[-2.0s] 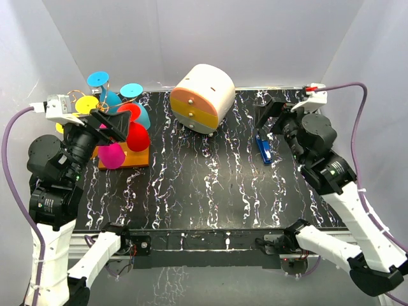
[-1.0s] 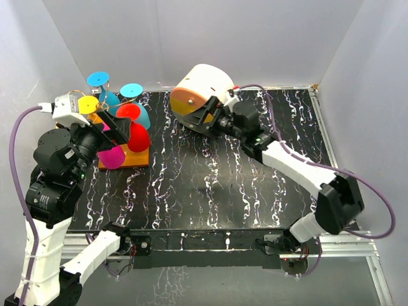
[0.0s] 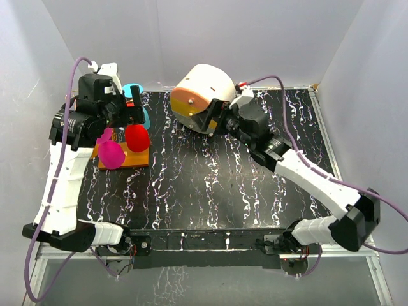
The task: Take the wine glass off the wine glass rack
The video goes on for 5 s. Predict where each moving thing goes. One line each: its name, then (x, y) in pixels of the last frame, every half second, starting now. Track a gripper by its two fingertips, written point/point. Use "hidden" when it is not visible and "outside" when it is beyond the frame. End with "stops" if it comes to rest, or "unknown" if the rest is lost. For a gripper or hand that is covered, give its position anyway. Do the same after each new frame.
red wine glass: (134, 129) (134, 129) (134, 129) (134, 129) (134, 129) (134, 128) (127, 129) (125, 124) (141, 119) (162, 120) (184, 123)
robot's left gripper: (114, 117)/(143, 114) (114, 115)/(142, 114) (114, 114)/(143, 113) (116, 113)/(142, 112) (118, 112)/(140, 112) (116, 111)/(139, 110) (110, 113)/(133, 113) (105, 107)/(129, 106) (122, 99)/(144, 97) (138, 104)/(158, 101) (156, 109)/(170, 104)
robot's right gripper: (193, 116)/(213, 117) (218, 120)/(242, 118) (225, 120)/(251, 117) (225, 122)/(250, 119) (226, 122)/(250, 119) (226, 121)/(251, 119) (226, 121)/(250, 119) (225, 121)/(250, 118) (220, 125)/(244, 122) (201, 133)/(219, 131) (194, 129)/(203, 133)

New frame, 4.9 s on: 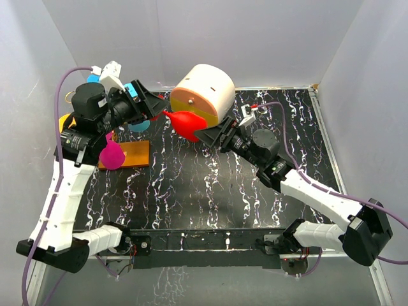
red wine glass: (182, 122) (198, 129) (231, 137) (256, 138) (260, 125) (249, 128) (244, 130) stops
robot's left gripper: (153, 108)/(168, 102) (168, 116)/(175, 108) (152, 121)/(168, 113) (138, 123)/(158, 116) (134, 124)/(155, 117) (128, 127)/(150, 122) (118, 132)/(141, 128) (110, 135)/(135, 131) (110, 135)/(135, 131) (107, 136)/(132, 131) (108, 130)/(133, 125)
robot's right gripper: (194, 131)/(204, 135) (204, 130)/(204, 131) (231, 135)/(231, 135) (255, 143)/(256, 143) (252, 123)/(253, 123) (241, 129)/(242, 128) (234, 130)/(235, 130) (234, 131)/(235, 131) (234, 131)/(236, 130) (233, 132)/(236, 132) (229, 117)/(246, 115)

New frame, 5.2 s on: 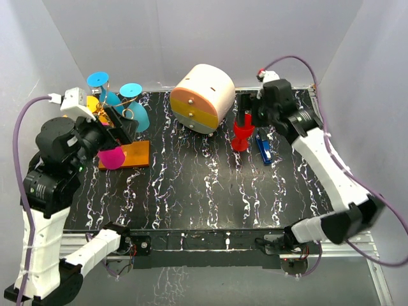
light blue wine glass: (135, 110) (135, 110) (135, 110) (135, 110) (133, 110) (135, 110) (136, 108) (136, 108) (132, 108) (125, 107) (137, 100)
robot's left gripper: (111, 126)/(137, 121) (113, 106)/(142, 102) (117, 95)/(145, 94) (117, 92)/(144, 91) (116, 91)/(143, 89) (118, 91)/(143, 89) (120, 89)/(141, 88) (122, 88)/(143, 87) (114, 91)/(136, 89) (106, 88)/(128, 87) (117, 80)/(138, 78)
robot's right gripper: (236, 118)/(260, 117) (241, 122)/(264, 123) (243, 121)/(266, 120) (243, 121)/(267, 120) (243, 123)/(267, 121) (244, 122)/(267, 121) (244, 122)/(267, 121) (243, 123)/(266, 121) (240, 123)/(263, 123) stops

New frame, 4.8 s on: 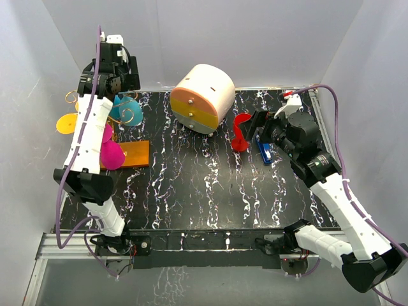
light blue wine glass: (128, 104) (148, 95) (174, 96) (187, 107) (194, 117) (213, 129) (275, 111) (300, 106) (290, 124) (289, 135) (289, 135)
robot's left gripper: (111, 86)/(132, 84) (129, 78)/(148, 75) (146, 79)/(161, 73) (167, 96)/(172, 87) (165, 103)/(169, 94) (152, 114)/(165, 106) (119, 118)/(141, 113) (119, 119)/(141, 114) (118, 123)/(141, 119) (120, 125)/(142, 121) (120, 127)/(142, 122)
robot's right gripper: (240, 124)/(262, 123) (237, 124)/(259, 123) (219, 123)/(234, 124) (211, 114)/(213, 117) (206, 115)/(206, 115) (214, 127)/(214, 128) (270, 106)/(270, 106) (297, 113)/(298, 113) (279, 124)/(280, 124) (281, 130)/(282, 131) (280, 128)/(282, 129)

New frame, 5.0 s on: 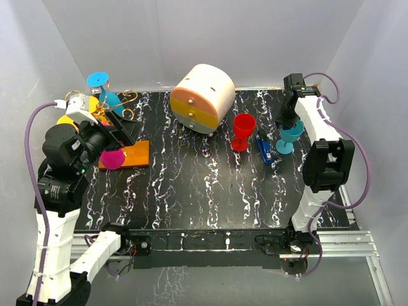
robot's left gripper: (120, 127)/(142, 122) (120, 127)/(142, 122) (120, 129)/(142, 124) (120, 131)/(141, 125) (103, 126)/(128, 115) (78, 129)/(108, 118) (81, 131)/(111, 120) (79, 131)/(110, 122) (81, 132)/(112, 126) (83, 136)/(113, 130) (87, 137)/(111, 132)
robot's right gripper: (279, 128)/(281, 129) (276, 128)/(281, 131) (274, 124)/(287, 130) (273, 114)/(294, 124) (251, 110)/(274, 116) (221, 117)/(241, 117) (228, 123)/(248, 121) (230, 126)/(250, 123) stops

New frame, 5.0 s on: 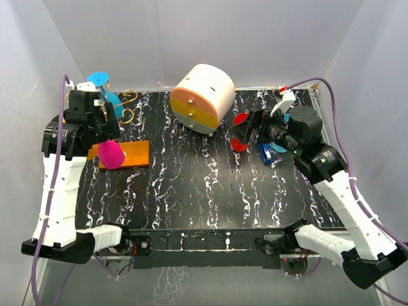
magenta wine glass: (108, 148) (105, 142) (103, 144) (100, 140) (110, 131) (126, 131) (156, 134) (181, 135) (218, 128) (266, 117) (322, 111)
robot's left gripper: (87, 137)/(111, 132) (83, 133)/(107, 126) (81, 134)/(105, 127) (77, 130)/(101, 122) (87, 121)/(111, 115) (100, 122)/(123, 116) (117, 131)/(134, 123) (152, 135)/(156, 122) (153, 136)/(157, 120) (141, 142)/(148, 126) (140, 142)/(149, 125)
robot's right gripper: (231, 128)/(251, 124) (231, 127)/(252, 124) (231, 127)/(252, 124) (231, 127)/(251, 124) (231, 127)/(251, 125) (226, 130)/(245, 127) (207, 134)/(216, 134) (195, 135)/(197, 137) (201, 133)/(201, 133) (258, 122)/(259, 123) (311, 110)/(312, 110)

